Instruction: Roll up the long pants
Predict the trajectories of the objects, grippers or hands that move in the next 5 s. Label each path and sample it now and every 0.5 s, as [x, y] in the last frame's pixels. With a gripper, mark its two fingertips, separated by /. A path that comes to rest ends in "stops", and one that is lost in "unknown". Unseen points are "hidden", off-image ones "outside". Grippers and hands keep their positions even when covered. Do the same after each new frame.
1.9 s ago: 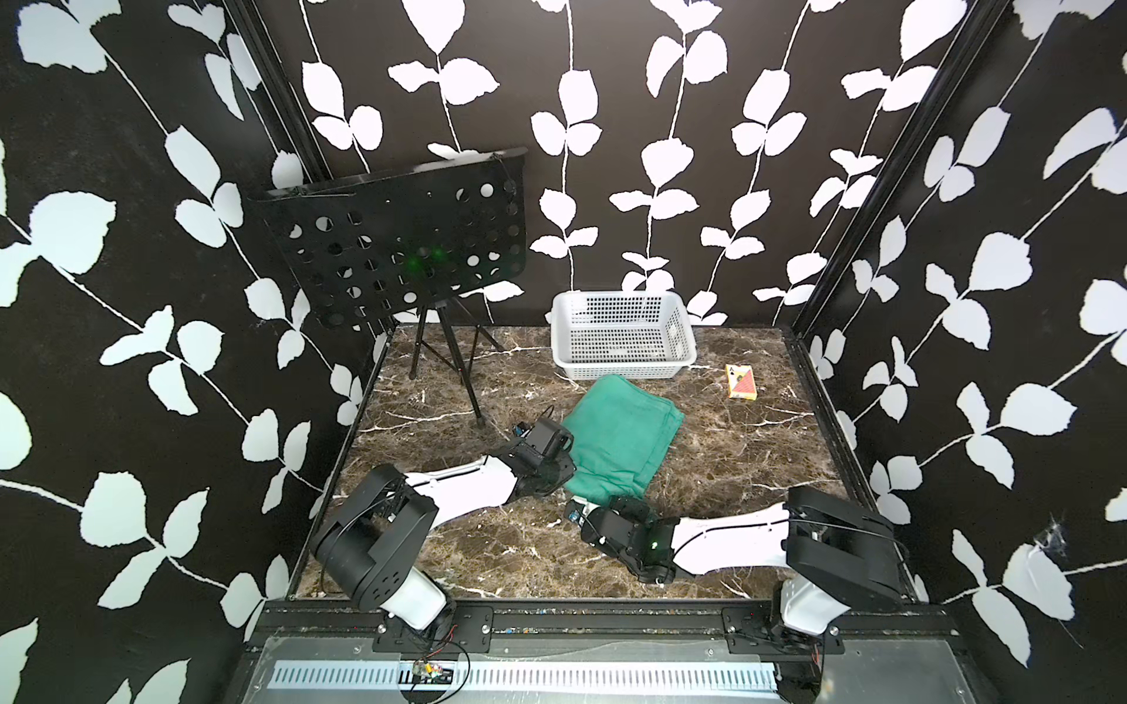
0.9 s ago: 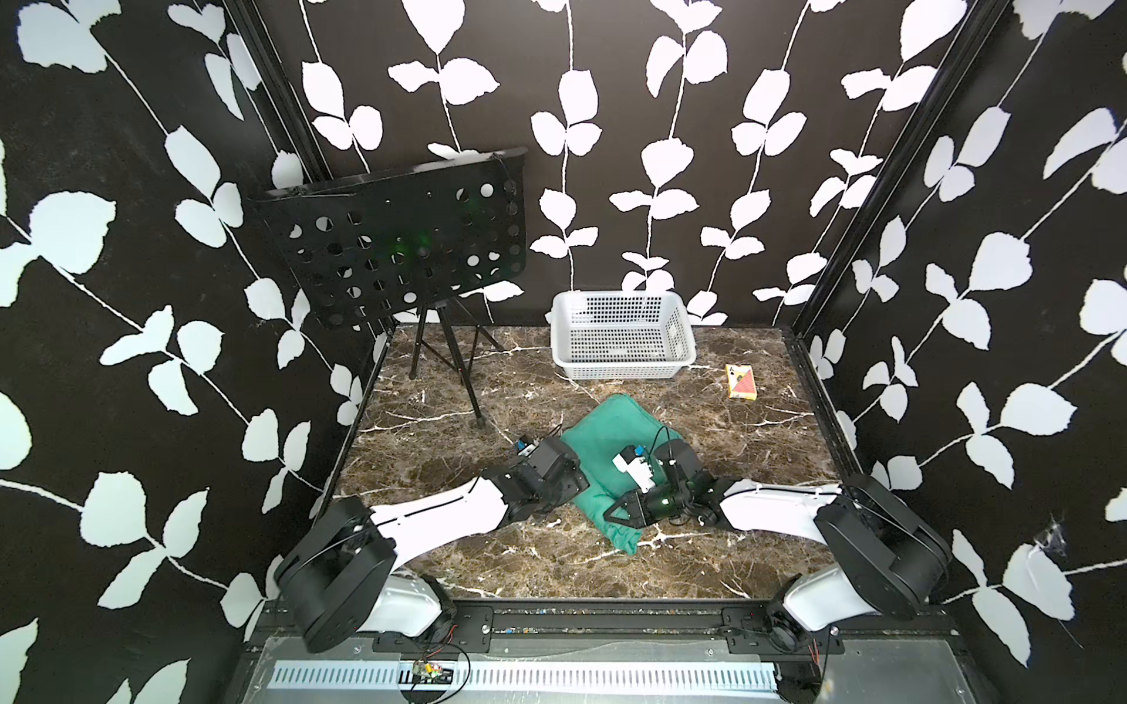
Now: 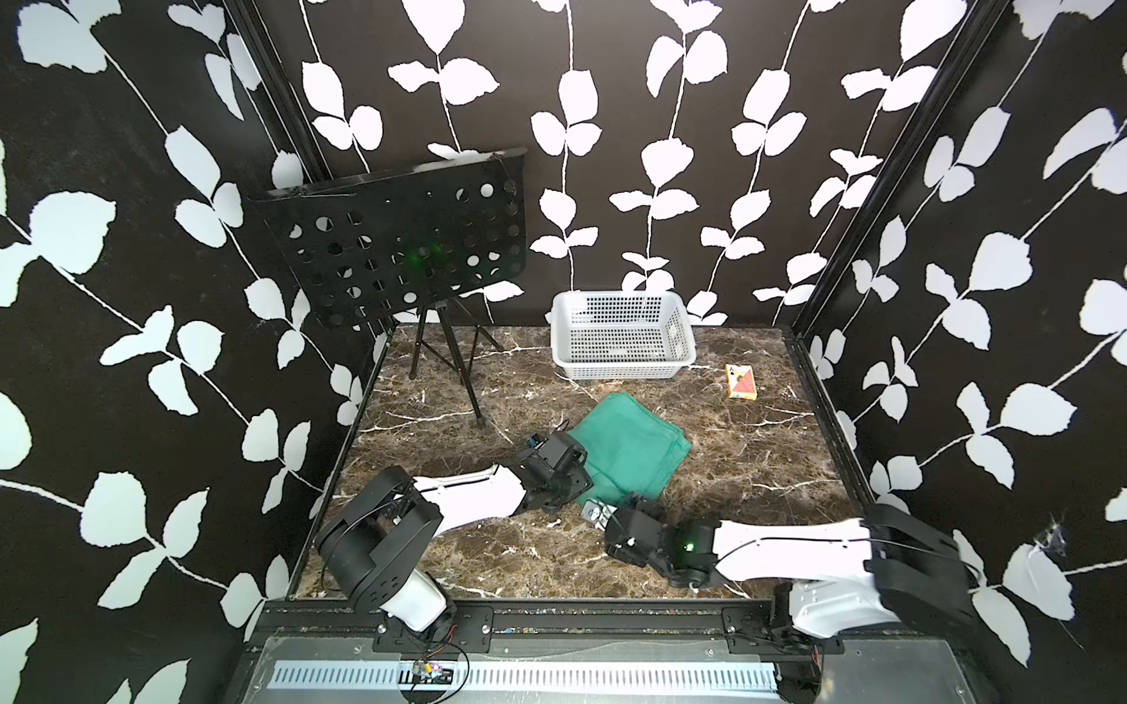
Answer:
green long pants: [627, 452] [623, 451] [622, 471] [618, 481] [600, 482] [604, 479] [606, 477] [608, 476] [610, 474] [613, 468] [617, 462]
left gripper: [579, 473]/[588, 486] [575, 469]/[585, 481] [574, 464]/[584, 478] [569, 470]/[578, 482] [553, 477]/[562, 489] [549, 482]/[558, 493] [556, 476]/[565, 488] [562, 470]/[572, 483] [568, 465]/[578, 479] stops
right gripper: [615, 514]/[625, 505] [610, 514]/[621, 505] [608, 523]/[618, 512] [605, 530]/[615, 520] [592, 533]/[600, 523] [602, 540]/[613, 528] [602, 530]/[612, 520] [602, 520]/[612, 512] [603, 512]/[612, 505] stops

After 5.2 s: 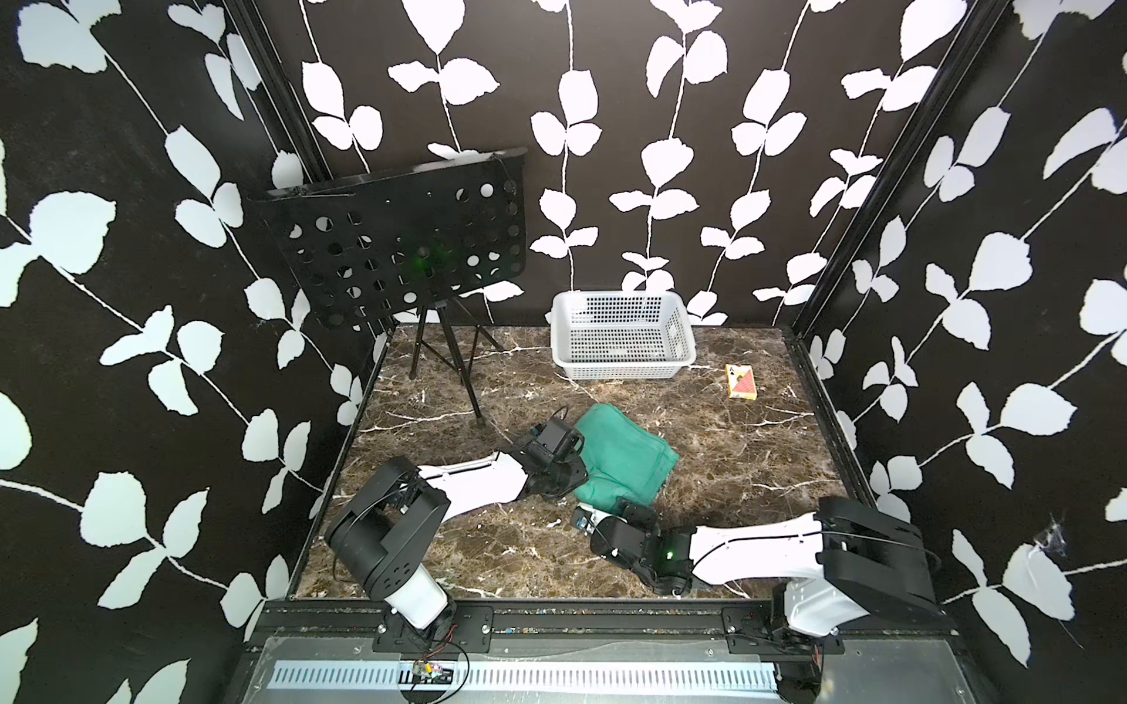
green long pants: [618, 459] [588, 467] [565, 480] [571, 475] [576, 470] [580, 466] [584, 472] [588, 480] [598, 480] [601, 482] [580, 488]
left gripper: [574, 466]/[583, 479] [547, 476]/[557, 489] [528, 482]/[539, 496] [536, 481]/[546, 494] [545, 480]/[554, 492] [551, 477]/[561, 489] [556, 470]/[566, 483] [563, 464]/[573, 478] [574, 462]/[584, 475] [571, 469]/[580, 480] [547, 478]/[557, 492]
right gripper: [609, 516]/[622, 507] [591, 518]/[602, 507] [570, 519]/[581, 509] [575, 521]/[586, 509] [580, 523]/[591, 510] [582, 523]/[593, 510] [585, 517]/[596, 507] [590, 514]/[600, 504] [616, 509]/[624, 501] [630, 507]/[632, 490] [619, 509]/[616, 487]

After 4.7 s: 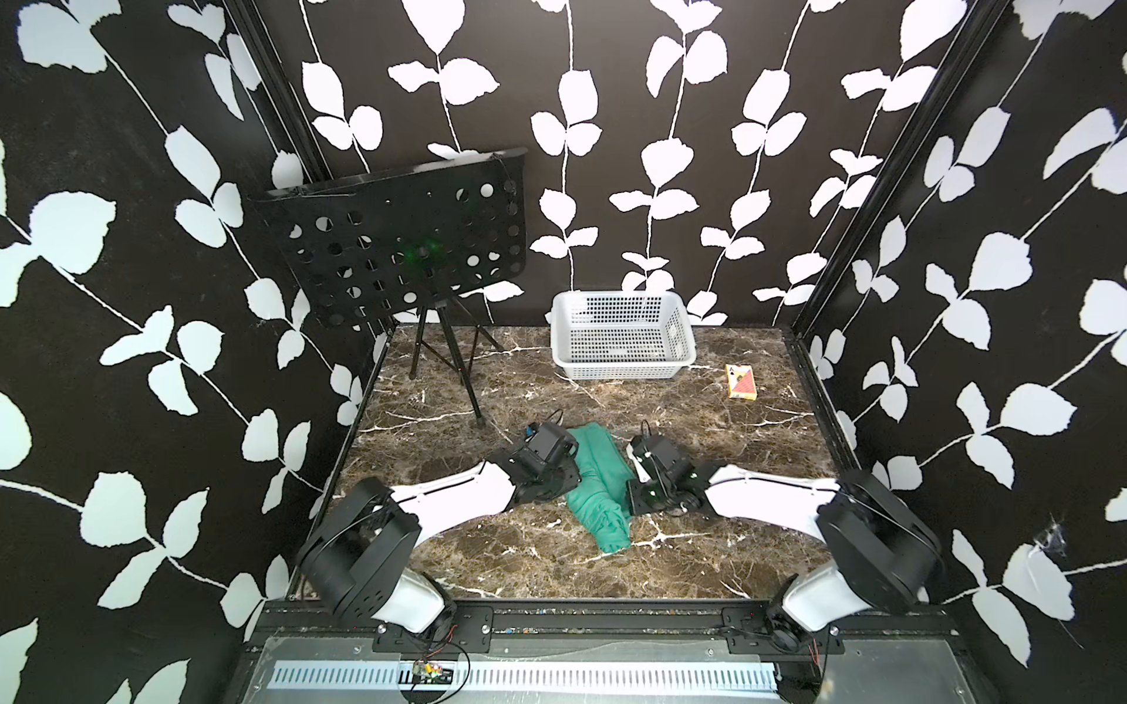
green long pants: [599, 482] [567, 492] [553, 493] [549, 485] [554, 482] [559, 482] [567, 477] [569, 464] [530, 470] [504, 481] [490, 488]
left gripper: [565, 473]/[574, 484] [535, 481]/[545, 498] [523, 484]/[534, 503] [522, 480]/[534, 499] [536, 473]/[547, 488] [556, 470]/[567, 483] [571, 459]/[580, 471] [560, 453]/[571, 465] [515, 464]/[532, 474] [490, 476]/[507, 484] [480, 481]/[496, 488]
right gripper: [627, 509]/[627, 484] [613, 509]/[608, 489] [585, 533]/[588, 507] [572, 540]/[581, 514] [576, 517]/[587, 503] [582, 508]/[592, 496] [591, 494]/[601, 485] [607, 471]/[613, 460] [625, 416]/[619, 401] [618, 392]/[615, 380] [616, 382]/[616, 370]

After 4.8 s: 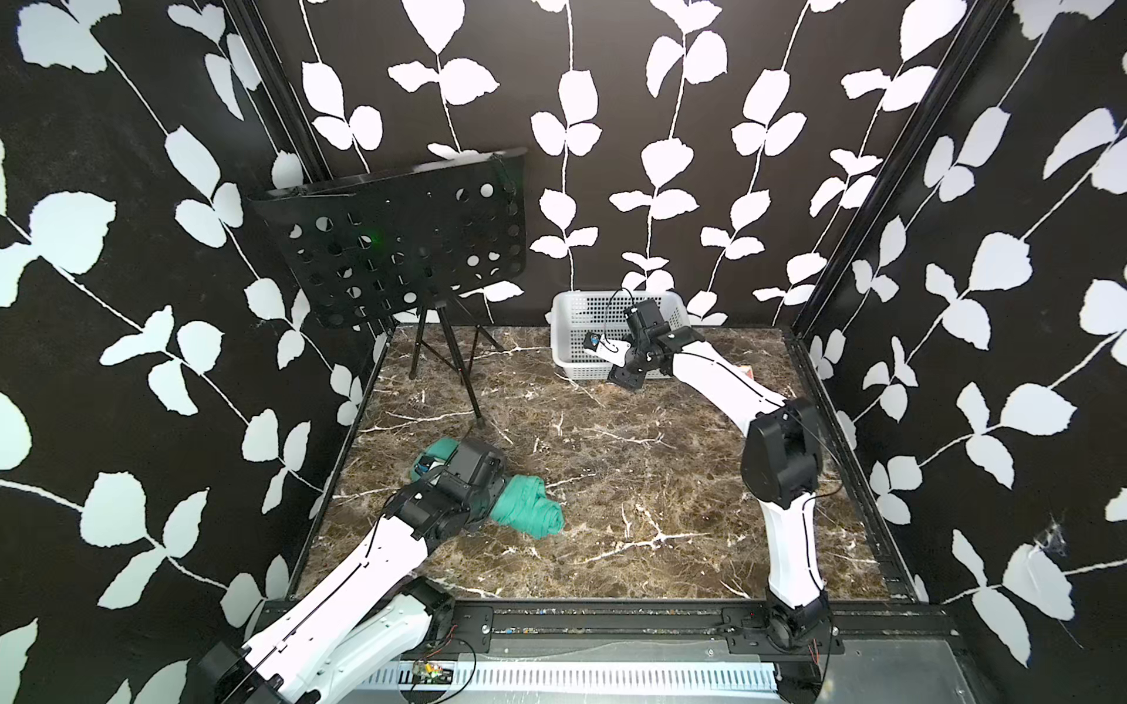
green long pants: [491, 488] [488, 489] [483, 488] [476, 469] [496, 427] [545, 376] [594, 366] [612, 381] [625, 392] stops
white plastic basket: [622, 334] [622, 334] [625, 338] [624, 358] [620, 379] stops
left gripper: [481, 480]/[497, 488] [478, 482]/[494, 489] [476, 481]/[491, 488] [472, 461]/[489, 469] [493, 418]/[511, 427] [543, 366]/[560, 376] [591, 358]/[606, 369] [606, 375]/[620, 384] [594, 391]/[609, 400] [505, 407]/[529, 413] [436, 427]/[476, 431]
right gripper: [615, 384]/[615, 371] [619, 378]/[619, 367] [621, 377]/[622, 367] [616, 397]/[617, 387] [637, 419]/[636, 402] [693, 422]/[687, 394] [722, 419]/[720, 389] [720, 422]/[723, 393] [721, 428]/[735, 404] [732, 440]/[769, 433] [732, 444]/[785, 447]

